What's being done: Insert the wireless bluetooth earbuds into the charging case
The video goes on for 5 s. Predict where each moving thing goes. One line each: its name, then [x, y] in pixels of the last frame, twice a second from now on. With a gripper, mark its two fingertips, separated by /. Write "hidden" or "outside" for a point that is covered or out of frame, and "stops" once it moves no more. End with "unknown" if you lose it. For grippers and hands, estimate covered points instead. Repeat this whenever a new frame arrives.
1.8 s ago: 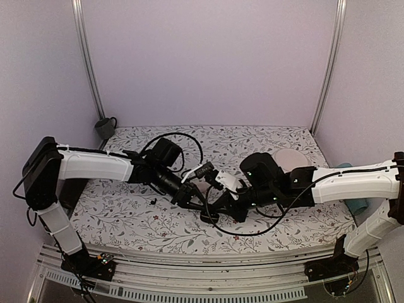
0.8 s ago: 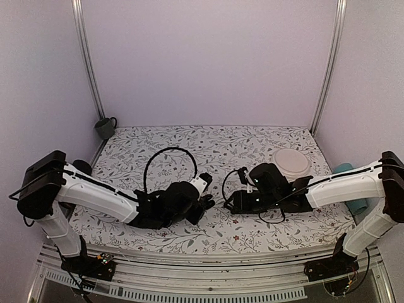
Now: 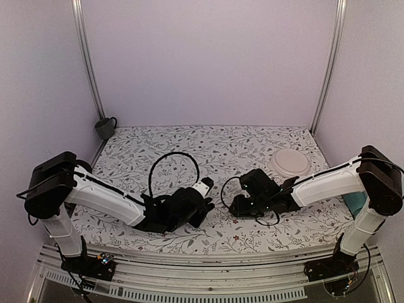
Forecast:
robot's left gripper: [202, 202]/[204, 203] [207, 205]/[209, 206] [204, 204]/[207, 205] [199, 202]/[201, 203] [198, 203]/[202, 205] [200, 203]/[207, 208] [203, 201]/[213, 207] [192, 194]/[202, 198] [192, 197]/[201, 201] [195, 207]/[201, 207] [200, 210]/[203, 210]
robot's right gripper: [230, 210]/[238, 210] [231, 211]/[240, 212] [224, 209]/[233, 209] [210, 207]/[215, 209] [209, 210]/[211, 211] [209, 210]/[212, 211] [212, 212]/[214, 213] [217, 211]/[220, 212] [215, 207]/[223, 209] [207, 208]/[216, 211] [206, 205]/[210, 207]

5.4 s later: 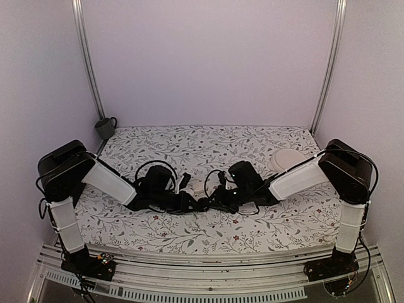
black charging case: [203, 204] [202, 203] [201, 204] [205, 196] [209, 183] [211, 181] [213, 182] [214, 186] [214, 189] [214, 192] [217, 194]
robot's left gripper: [197, 208]/[201, 207] [196, 207]/[198, 207] [195, 208]/[198, 207] [193, 192]/[200, 194] [194, 182]/[205, 197] [205, 178]/[212, 189] [209, 184]/[212, 190] [212, 186]/[215, 192] [213, 191]/[216, 196] [213, 192]/[216, 197] [212, 198]/[215, 202]
robot's right gripper: [205, 204]/[208, 206] [202, 204]/[206, 207] [200, 204]/[204, 207] [206, 200]/[209, 202] [211, 182]/[214, 185] [212, 184]/[214, 187] [211, 184]/[214, 189] [209, 186]/[215, 192] [214, 187]/[220, 193] [216, 187]/[222, 194] [216, 183]/[222, 189]

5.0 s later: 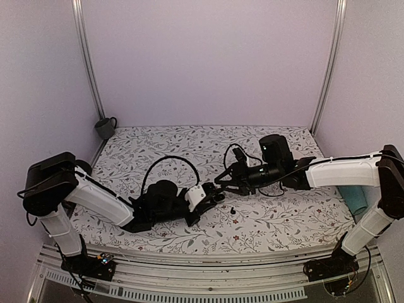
robot's left gripper: [212, 199]/[215, 204] [206, 203]/[208, 208] [205, 196]/[207, 200] [207, 194]/[208, 198] [208, 194]/[209, 198] [208, 193]/[209, 197] [208, 192]/[209, 197] [203, 187]/[206, 198] [204, 188]/[206, 194] stops
robot's right gripper: [216, 181]/[221, 187] [219, 179]/[225, 184] [220, 188]/[226, 190] [216, 187]/[220, 188] [214, 187]/[216, 187] [215, 185]/[215, 186] [215, 184]/[215, 185] [214, 189]/[215, 189] [211, 186]/[212, 186] [209, 188]/[210, 187] [209, 189]/[210, 188]

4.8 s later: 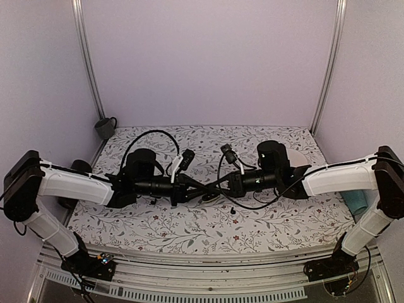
black charging case: [211, 193] [209, 192] [203, 189] [200, 191] [200, 192] [199, 193] [198, 192] [197, 190] [192, 191] [188, 188] [189, 187]
robot's left gripper: [206, 189]/[207, 191] [205, 190]/[206, 192] [197, 185]/[199, 187] [195, 188]/[197, 190] [195, 188]/[196, 190] [193, 188]/[195, 190] [191, 187]/[193, 189] [191, 186]/[192, 188] [183, 189]/[185, 191] [180, 185]/[182, 186] [183, 182]/[185, 183]
robot's right gripper: [209, 189]/[210, 188] [207, 189]/[213, 186] [219, 188]/[231, 187] [228, 208]/[237, 207] [229, 214]/[237, 214] [228, 213]/[236, 213] [233, 215]/[242, 215] [240, 211]/[248, 212] [238, 211]/[245, 213] [237, 205]/[242, 208] [238, 207]/[243, 210]

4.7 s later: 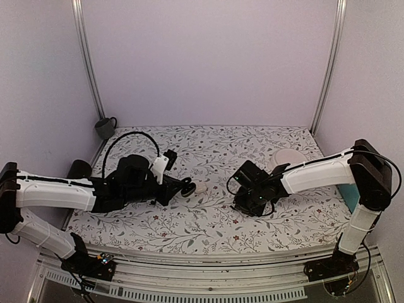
robot's right gripper: [237, 207]/[242, 210] [238, 207]/[244, 210] [235, 204]/[240, 207] [235, 206]/[239, 208] [234, 206]/[236, 208] [231, 204]/[235, 205] [231, 212]/[232, 212] [235, 204]/[236, 204] [232, 197]/[240, 199] [224, 197]/[234, 197] [225, 199]/[233, 199]

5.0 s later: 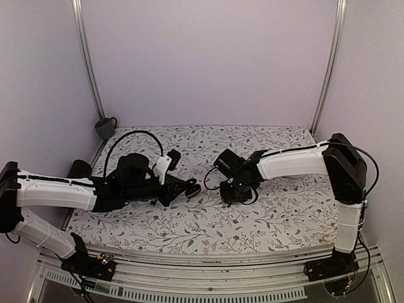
black charging case: [193, 188] [193, 188] [190, 189] [188, 191] [189, 196] [189, 201] stops
robot's left gripper: [186, 184]/[187, 185] [186, 184]/[187, 185] [186, 184]/[187, 186] [181, 186]/[183, 188] [183, 194]/[185, 196] [184, 196]/[186, 198] stops

